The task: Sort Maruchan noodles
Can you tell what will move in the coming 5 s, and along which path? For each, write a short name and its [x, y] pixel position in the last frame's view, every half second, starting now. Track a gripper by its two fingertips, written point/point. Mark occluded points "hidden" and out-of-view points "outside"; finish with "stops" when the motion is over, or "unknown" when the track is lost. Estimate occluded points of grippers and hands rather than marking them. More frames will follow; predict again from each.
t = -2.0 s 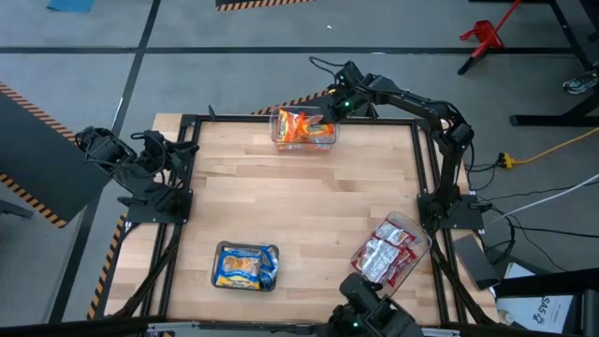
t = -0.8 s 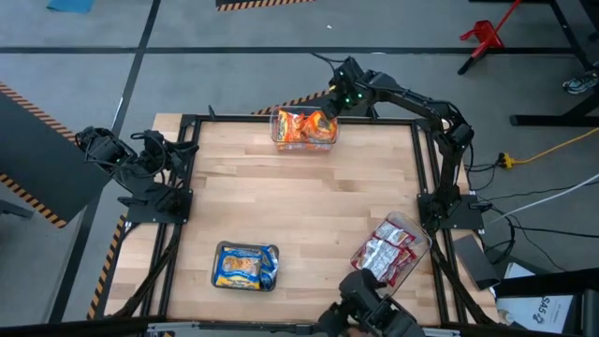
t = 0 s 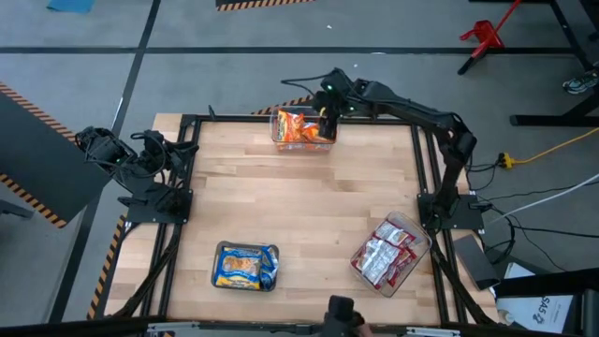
robot's left gripper: [195, 143]/[200, 147] [195, 143]/[199, 147] [193, 139]/[197, 142] [186, 129]/[190, 131] [187, 129]/[191, 131] [186, 129]/[191, 131] [188, 130]/[191, 130] [184, 123]/[188, 124] [183, 126]/[187, 128] [194, 142]/[194, 146] [194, 144]/[192, 153]
robot's right gripper: [316, 122]/[319, 111] [317, 132]/[320, 121] [318, 111]/[323, 100] [312, 100]/[318, 91] [308, 117]/[314, 108] [307, 131]/[312, 123] [304, 103]/[307, 92] [369, 73]/[374, 59] [419, 95]/[422, 83] [401, 131]/[401, 125] [393, 143]/[394, 140]

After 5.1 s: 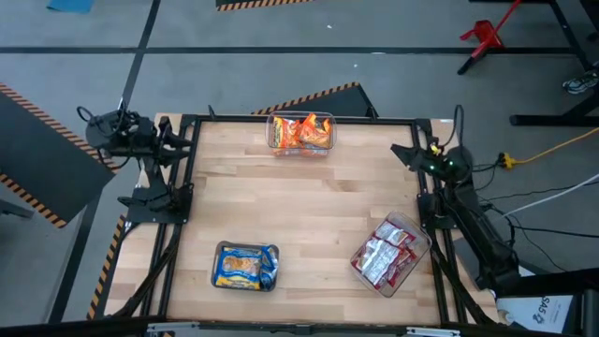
robot's left gripper: [194, 145]/[192, 154] [185, 191]/[176, 200] [213, 231]/[206, 239] [198, 230]/[188, 239] [217, 217]/[209, 226] [224, 213]/[217, 222] [224, 213]/[216, 220] [228, 213]/[221, 220] [230, 209]/[224, 216] stops
robot's right gripper: [391, 146]/[392, 144] [393, 150]/[392, 145] [393, 151]/[393, 144] [394, 159]/[392, 151] [390, 175]/[386, 166] [374, 183]/[375, 173] [379, 196]/[376, 185] stops

